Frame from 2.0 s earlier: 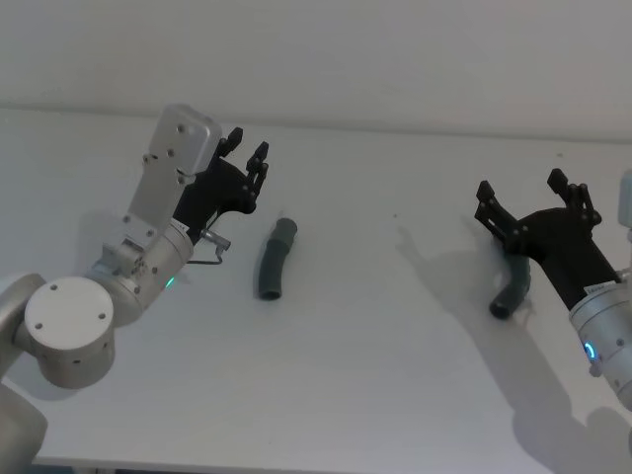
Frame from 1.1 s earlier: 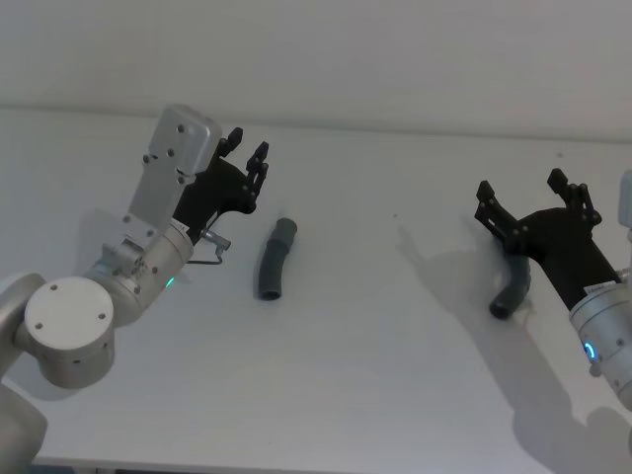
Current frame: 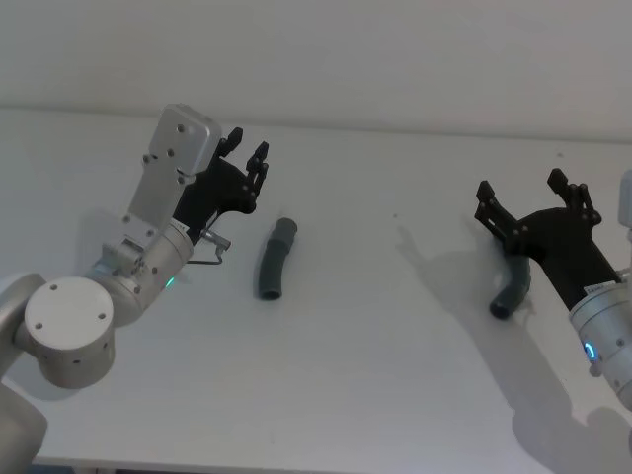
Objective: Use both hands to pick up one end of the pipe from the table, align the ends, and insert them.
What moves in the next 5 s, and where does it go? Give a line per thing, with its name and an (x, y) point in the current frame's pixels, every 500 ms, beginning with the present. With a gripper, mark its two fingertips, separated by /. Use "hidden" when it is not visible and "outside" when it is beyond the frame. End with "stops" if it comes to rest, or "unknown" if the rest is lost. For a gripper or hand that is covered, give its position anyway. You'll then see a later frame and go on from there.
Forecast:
robot's left gripper: (242, 134)/(264, 146) (233, 126)/(275, 152) (223, 125)/(283, 161) (228, 146)/(285, 181) (234, 180)/(289, 217) (240, 195)/(293, 232) (246, 211)/(298, 248) (253, 220)/(303, 254) (259, 224)/(309, 258) (269, 231)/(305, 255) (277, 236)/(296, 249)

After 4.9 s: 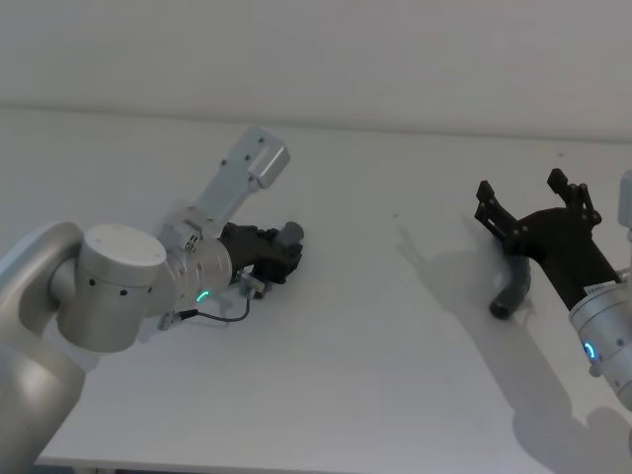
robot's right gripper: (483, 184)/(552, 170) (483, 184)/(552, 170) (483, 184)/(552, 170) (483, 184)/(552, 170) (483, 186)/(552, 172) (486, 209)/(553, 195) (480, 231)/(546, 218) (475, 248)/(539, 236) (476, 258)/(539, 250) (477, 263)/(539, 257) (478, 263)/(530, 258)

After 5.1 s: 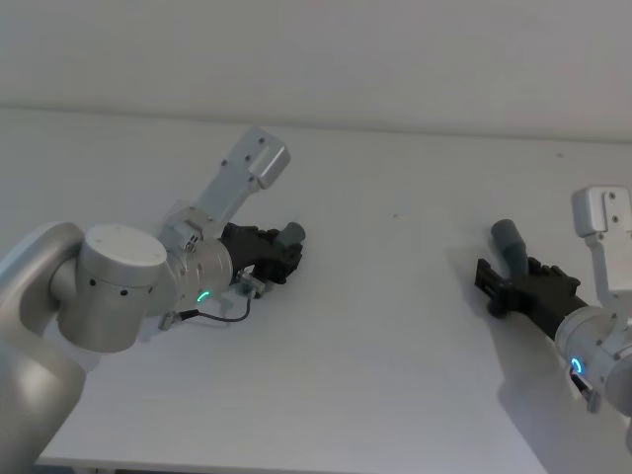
grey pipe with white connector: (275, 255) (275, 255) (275, 255) (276, 235) (278, 202) (262, 194) (257, 194) (260, 199) (273, 215) (286, 231) (294, 241)
curved grey pipe with socket: (512, 268) (501, 265) (502, 264) (510, 241) (508, 215) (497, 223) (486, 247) (474, 280) (470, 281) (466, 282) (463, 282)
robot's left gripper: (278, 237)/(296, 249) (278, 237)/(296, 249) (278, 236)/(296, 249) (280, 216)/(298, 229) (287, 184)/(304, 200) (278, 173)/(292, 193) (267, 170)/(278, 194) (278, 184)/(285, 209) (297, 210)/(300, 237) (307, 228)/(307, 257) (314, 228)/(312, 257)
robot's right gripper: (480, 263)/(527, 259) (493, 263)/(512, 261) (496, 262)/(509, 261) (502, 237)/(514, 235) (500, 212)/(512, 208) (487, 219)/(497, 212) (474, 248)/(482, 237) (465, 287)/(471, 274) (459, 289)/(465, 275) (455, 289)/(461, 274) (454, 288)/(461, 274)

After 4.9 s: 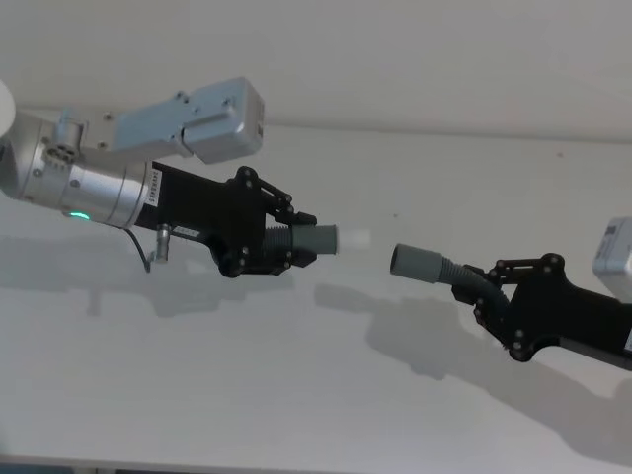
grey pipe with white connector: (293, 241) (294, 243) (291, 243) (289, 246) (286, 249) (286, 251) (291, 251) (296, 252) (300, 252) (306, 250) (309, 248)
curved grey pipe with socket: (463, 282) (463, 280) (463, 277) (458, 279) (454, 279) (449, 281) (446, 282) (444, 279) (444, 273) (440, 273) (437, 274)
robot's left gripper: (313, 228)/(312, 257) (313, 231)/(311, 259) (310, 230)/(309, 259) (309, 234)/(308, 261) (305, 239)/(303, 267) (305, 240)/(303, 268) (310, 240)/(308, 267) (314, 242)/(313, 269) (319, 243)/(317, 270) (325, 241)/(324, 268) (328, 238)/(326, 265)
robot's right gripper: (454, 288)/(461, 274) (454, 285)/(461, 272) (455, 283)/(461, 269) (449, 286)/(455, 272) (444, 286)/(450, 272) (439, 288)/(445, 274) (436, 290)/(442, 276) (435, 287)/(440, 273) (434, 280)/(440, 266) (430, 281)/(436, 267) (427, 284)/(433, 269)

